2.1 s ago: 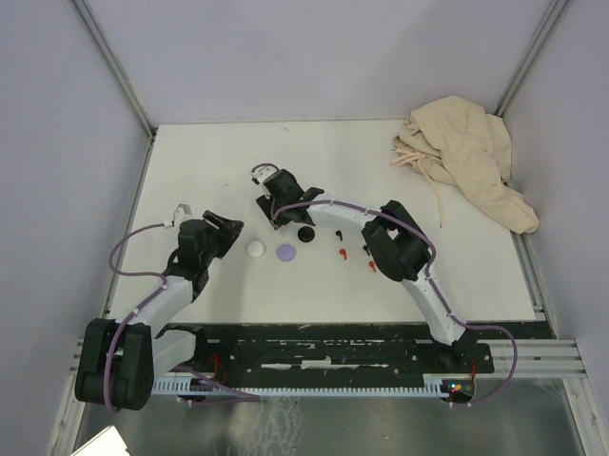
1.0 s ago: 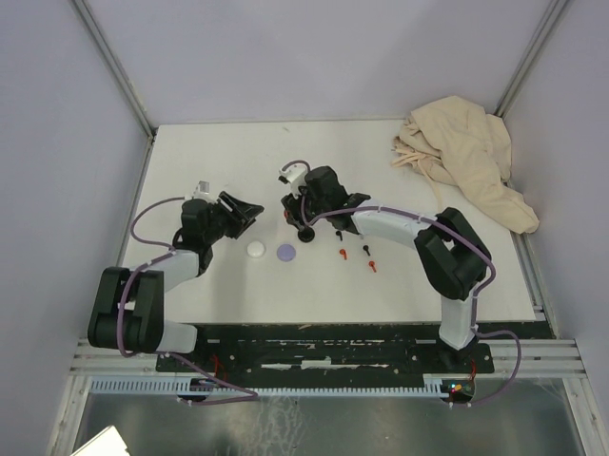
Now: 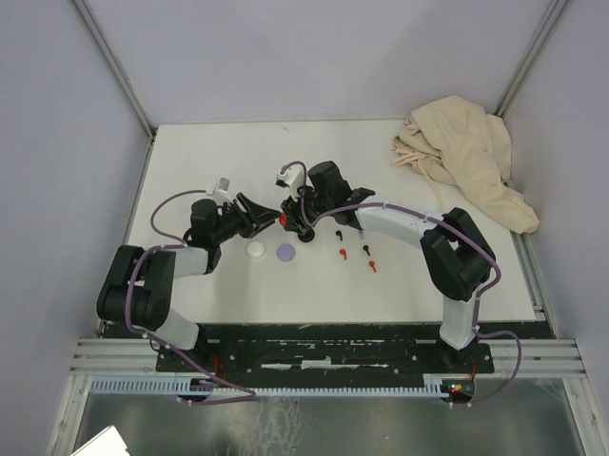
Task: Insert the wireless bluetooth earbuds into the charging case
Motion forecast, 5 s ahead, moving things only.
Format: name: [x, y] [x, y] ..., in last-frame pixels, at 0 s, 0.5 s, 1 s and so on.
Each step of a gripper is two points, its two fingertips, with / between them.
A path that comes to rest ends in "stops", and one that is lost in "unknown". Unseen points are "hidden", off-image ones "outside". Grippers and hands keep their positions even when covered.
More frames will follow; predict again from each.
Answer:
robot's left gripper: [274, 220]/[279, 213] [278, 219]/[283, 213] [281, 217]/[285, 214] [282, 217]/[284, 214] [281, 216]/[283, 213] [281, 214]/[284, 211] [283, 212]/[285, 209] [284, 205]/[285, 202] [278, 204]/[280, 201] stops
robot's right gripper: [286, 227]/[294, 215] [285, 228]/[292, 216] [285, 228]/[291, 216] [284, 229]/[291, 217] [283, 225]/[299, 204] [292, 208]/[316, 193] [293, 215]/[318, 201] [296, 220]/[321, 206] [326, 231]/[348, 222] [335, 247]/[353, 240] [334, 251]/[351, 244]

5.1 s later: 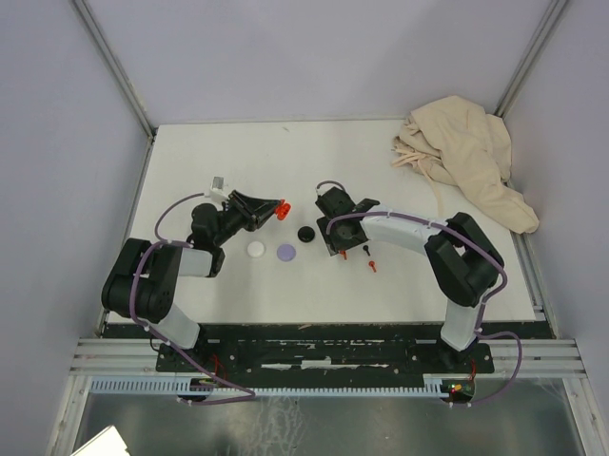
orange charging case: [283, 210] [283, 211] [283, 211] [283, 211] [285, 212] [292, 214] [296, 215] stops
orange earbud: [344, 254] [344, 254] [344, 254] [344, 254] [344, 254] hidden hidden [297, 206] [298, 207] [298, 208] hidden
robot's left gripper: [278, 205]/[279, 202] [278, 206]/[279, 203] [278, 206]/[279, 203] [278, 206]/[279, 203] [278, 206]/[279, 203] [286, 208]/[285, 205] [293, 211]/[292, 207] stops
robot's right gripper: [334, 251]/[351, 244] [336, 253]/[349, 248] [338, 252]/[346, 249] [339, 251]/[344, 249] [339, 241]/[342, 240] [318, 204]/[321, 202] [297, 203]/[299, 200] [292, 207]/[294, 204] [293, 214]/[295, 210] [294, 216]/[296, 212] [295, 222]/[306, 205]

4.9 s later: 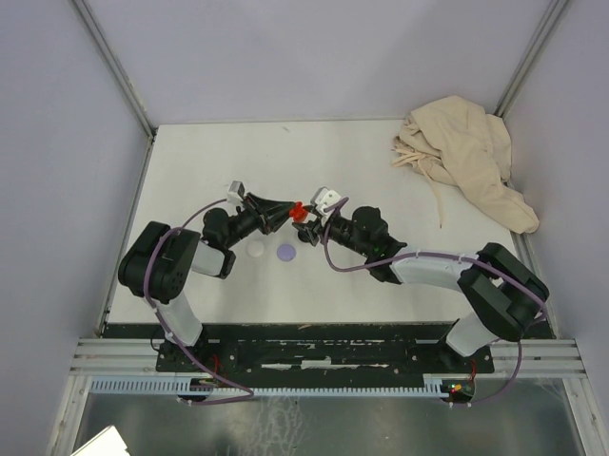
orange charging case: [298, 212] [299, 214] [300, 217] [301, 219] [303, 219] [303, 219] [303, 219] [308, 221] [318, 225] stops
robot's left gripper: [296, 208]/[295, 204] [296, 209]/[296, 205] [297, 213]/[297, 209] [299, 215]/[299, 212] [300, 214]/[300, 210] [300, 214]/[300, 210] [300, 214]/[300, 210] [302, 216]/[303, 213] [315, 220]/[316, 216] stops
robot's right gripper: [292, 224]/[302, 208] [337, 195]/[361, 186] [362, 249]/[382, 241] [362, 259]/[379, 253] [364, 260]/[377, 256] [366, 264]/[376, 260] [369, 263]/[375, 261] [367, 244]/[370, 243] [340, 205]/[342, 204] [319, 205]/[321, 204] [318, 208]/[321, 207]

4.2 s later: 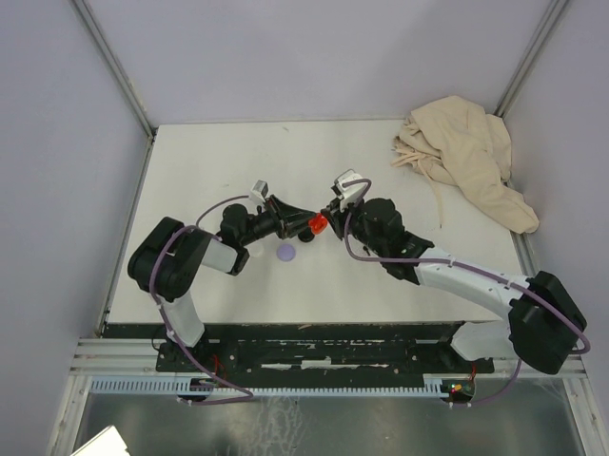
orange charging case: [318, 223] [318, 223] [317, 223] [317, 223] [317, 220] [316, 218] [313, 210] hidden hidden hidden hidden
robot's left gripper: [315, 218]/[316, 214] [315, 215]/[315, 211] [315, 215]/[315, 211] [316, 216]/[316, 212] [316, 214]/[316, 211] [316, 214]/[316, 210] [308, 205]/[307, 200] [301, 201]/[300, 196] [302, 202]/[301, 197] [301, 207]/[300, 202] [301, 208]/[300, 203]
robot's right gripper: [324, 208]/[326, 207] [317, 206]/[320, 204] [320, 212]/[322, 211] [320, 214]/[322, 212] [320, 215]/[322, 214] [315, 214]/[333, 203] [326, 214]/[348, 202] [312, 233]/[333, 218] [296, 221]/[320, 206] [302, 213]/[326, 198] [309, 213]/[332, 198]

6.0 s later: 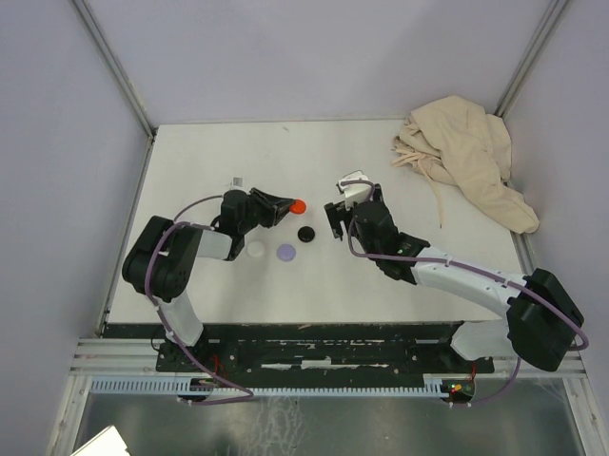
orange charging case: [297, 206] [289, 213] [283, 216] [280, 216] [277, 216] [276, 218] [276, 218] [276, 218] [276, 218] [276, 218] hidden
black charging case: [306, 234] [306, 234] [306, 234] [306, 234] [306, 234] hidden hidden hidden [315, 224] [311, 224] [310, 223]
robot's left gripper: [291, 205]/[293, 201] [281, 213]/[284, 209] [277, 213]/[281, 209] [274, 212]/[277, 209] [266, 215]/[273, 207] [251, 218]/[258, 208] [244, 209]/[251, 199] [246, 209]/[254, 199] [271, 204]/[276, 198] [288, 210]/[292, 206] [300, 220]/[304, 216]
robot's right gripper: [334, 212]/[363, 200] [330, 222]/[358, 208] [324, 226]/[350, 212] [308, 230]/[331, 216] [299, 235]/[321, 223] [297, 238]/[317, 227] [301, 239]/[317, 230] [302, 237]/[316, 229] [310, 221]/[321, 209] [307, 231]/[315, 218] [306, 229]/[314, 216]

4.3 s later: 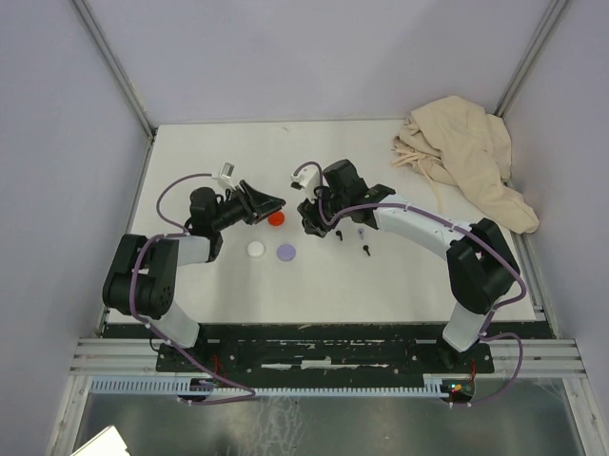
black charging case: [311, 224] [310, 223] [310, 222] [309, 221] [310, 216] [311, 211] [311, 208] [313, 209] [311, 208] [306, 207] [302, 206]
robot's left gripper: [281, 206]/[285, 202] [298, 218]/[302, 214] [302, 220]/[306, 216] [305, 219]/[306, 218] [305, 220]/[307, 218] [305, 215]/[307, 213] [306, 206]/[307, 204] [308, 207]/[309, 205] [309, 206]/[310, 204] [300, 203]/[300, 200] [296, 205]/[296, 202]
robot's right gripper: [307, 230]/[315, 217] [306, 230]/[314, 216] [306, 229]/[314, 216] [306, 229]/[314, 216] [306, 230]/[314, 217] [315, 217]/[332, 200] [322, 211]/[343, 198] [321, 215]/[341, 203] [321, 214]/[341, 203] [336, 225]/[352, 218] [333, 233]/[346, 228]

